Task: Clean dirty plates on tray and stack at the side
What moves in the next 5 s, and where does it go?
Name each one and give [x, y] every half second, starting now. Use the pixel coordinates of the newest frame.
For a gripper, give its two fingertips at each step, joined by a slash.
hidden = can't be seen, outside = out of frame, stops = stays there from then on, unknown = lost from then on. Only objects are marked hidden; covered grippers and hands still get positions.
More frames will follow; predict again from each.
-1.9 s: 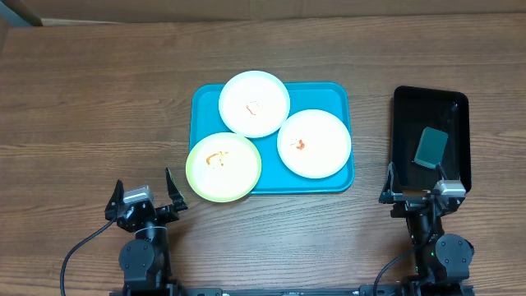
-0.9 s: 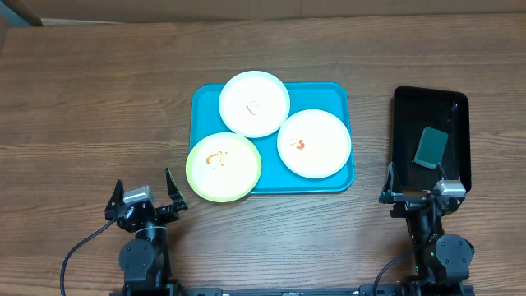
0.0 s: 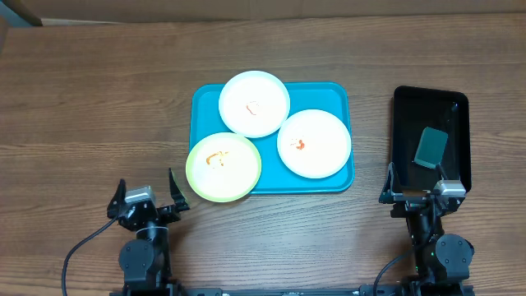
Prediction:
robot's left gripper: [126, 180]/[170, 171] [142, 177]/[184, 173] [149, 184]/[190, 179] [146, 176]/[188, 170] [154, 167]/[195, 161] stops
robot's right gripper: [390, 166]/[435, 166] [389, 166]/[433, 166] [388, 170]/[431, 172] [390, 164]/[434, 168] [380, 147]/[423, 150] [401, 117]/[445, 129] [426, 112]/[462, 133] [430, 127]/[464, 146] [424, 140]/[452, 156] [424, 140]/[452, 153] [423, 141]/[451, 151]

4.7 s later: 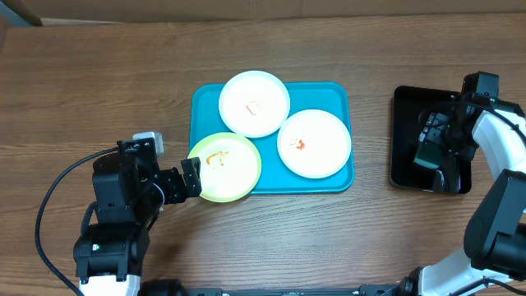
robot's right gripper: [424, 141]/[452, 152] [421, 143]/[450, 153] [419, 143]/[446, 152] [418, 146]/[442, 154] [420, 147]/[441, 153] [419, 147]/[442, 154] [419, 147]/[442, 155] [423, 149]/[438, 154] [424, 152]/[437, 156] [420, 151]/[431, 155] [418, 151]/[427, 154]

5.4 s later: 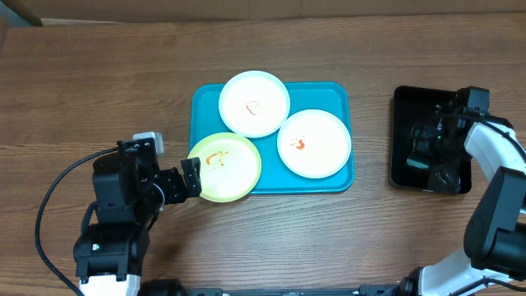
green sponge: [422, 149] [422, 149] [422, 149] [423, 142] [426, 131] [428, 127] [424, 149] [422, 140] [426, 142] [404, 149] [411, 142]
black water tray: [431, 140] [431, 140] [431, 140] [431, 140] [431, 140] [431, 141] [433, 147] [440, 142] [451, 142] [429, 146] [424, 146]
robot's right gripper: [417, 151]/[424, 154] [417, 152]/[423, 154] [418, 152]/[422, 154] [419, 153]/[420, 153] [420, 151]/[421, 151] [428, 125]/[429, 125] [422, 152]/[423, 152] [429, 138]/[429, 139] [431, 153]/[431, 153] [399, 153]/[400, 153] [411, 145]/[412, 146]

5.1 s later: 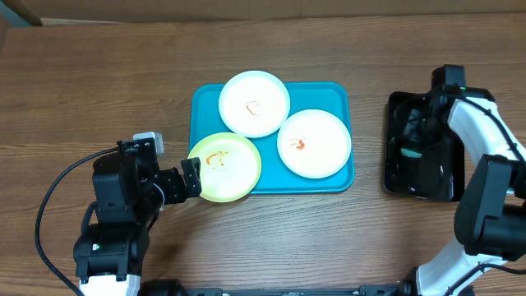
green sponge: [414, 140] [422, 137] [425, 134] [427, 126] [424, 129] stops
robot's left gripper: [156, 167]/[197, 161] [156, 167]/[197, 161] [157, 165]/[196, 160] [161, 169]/[200, 164] [163, 170]/[202, 165] [172, 178]/[204, 172] [190, 186]/[207, 179] [189, 188]/[209, 178] [186, 186]/[206, 177] [195, 177]/[196, 177] [190, 181]/[197, 177]
robot's right gripper: [416, 144]/[416, 144] [419, 151]/[420, 152] [429, 130]/[430, 131] [428, 131]/[429, 132] [424, 132]/[425, 133] stops

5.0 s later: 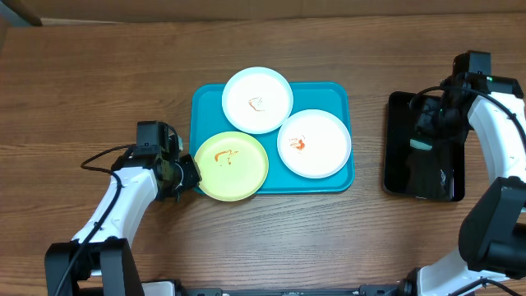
yellow-green plate: [231, 166] [231, 166] [233, 166] [235, 167] [235, 167] [235, 167] [235, 165] [237, 164] [239, 166] [241, 168] [246, 168]
green sponge: [423, 132] [423, 132] [423, 132] [423, 132] [423, 132] [423, 132] [374, 129] [296, 120] [261, 134] [227, 149] [229, 154]
robot's left gripper: [190, 181]/[197, 177] [190, 179]/[198, 175] [195, 176]/[200, 174] [197, 175]/[197, 175] [196, 177]/[201, 175] [198, 176]/[198, 176] [196, 170]/[197, 170] [199, 168]/[199, 168] [202, 168]/[202, 168] [203, 168]/[203, 168] [209, 166]/[209, 166]
robot's right gripper: [424, 135]/[425, 135] [424, 135]/[425, 135] [424, 135]/[425, 135] [424, 135]/[425, 135] [424, 135]/[425, 135] [424, 135]/[425, 135] [391, 119]/[392, 119] [299, 134]/[299, 133] [249, 157]/[249, 156] [231, 159]/[232, 158] [234, 163]/[235, 163]

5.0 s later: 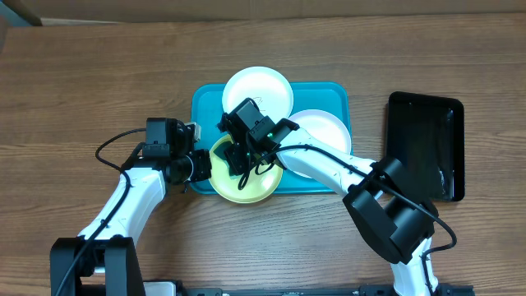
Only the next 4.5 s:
yellow-green plate: [246, 168] [247, 169] [246, 171] [245, 172] [243, 170] [238, 162] [224, 144] [213, 131] [202, 113] [200, 106]
green sponge: [229, 154] [247, 150] [254, 150] [260, 150] [285, 140] [336, 114] [407, 111] [427, 126] stops
robot's left gripper: [209, 166]/[209, 166] [211, 168]/[211, 168] [212, 169]/[212, 169] [209, 168]/[209, 168] [208, 168]/[208, 168] [202, 160]/[202, 160] [183, 132]/[183, 132] [179, 122]/[179, 122] [177, 94]/[177, 94] [176, 96]/[176, 96]
robot's right gripper: [234, 163]/[235, 163] [256, 157]/[257, 157] [270, 170]/[270, 170] [270, 166]/[271, 165] [278, 140]/[278, 139] [334, 113]/[335, 113] [415, 109]/[416, 109] [429, 131]/[430, 131] stops

